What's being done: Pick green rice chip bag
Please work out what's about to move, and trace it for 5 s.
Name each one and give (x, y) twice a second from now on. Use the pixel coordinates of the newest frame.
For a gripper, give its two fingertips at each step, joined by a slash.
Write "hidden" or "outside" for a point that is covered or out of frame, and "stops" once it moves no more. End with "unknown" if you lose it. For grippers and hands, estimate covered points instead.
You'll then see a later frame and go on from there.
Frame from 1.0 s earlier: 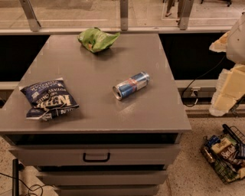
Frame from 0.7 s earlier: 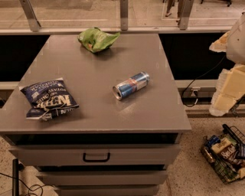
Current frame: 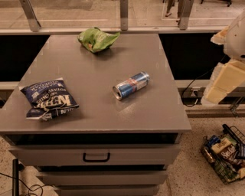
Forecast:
robot gripper: (206, 104)/(212, 40) (193, 93)/(211, 33) (184, 79)/(205, 22) (175, 64)/(194, 9) (165, 53)/(178, 0) (161, 52)/(177, 2) (153, 53)/(171, 5) (144, 52)/(162, 7) (135, 51)/(149, 6) (129, 51)/(135, 4) (123, 51)/(124, 3)

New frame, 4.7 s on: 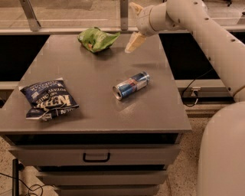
green rice chip bag: (97, 40) (97, 40) (97, 40) (97, 40) (97, 40) (96, 39) (94, 36) (93, 36) (96, 34) (101, 29) (106, 18)
robot gripper: (127, 51)/(130, 4) (121, 52)/(121, 3) (115, 51)/(114, 2) (110, 50)/(108, 2) (106, 51)/(105, 5) (103, 51)/(103, 10) (100, 44)/(99, 23) (98, 42)/(98, 28) (99, 39)/(99, 28) (102, 34)/(103, 23) (107, 22)/(108, 11)

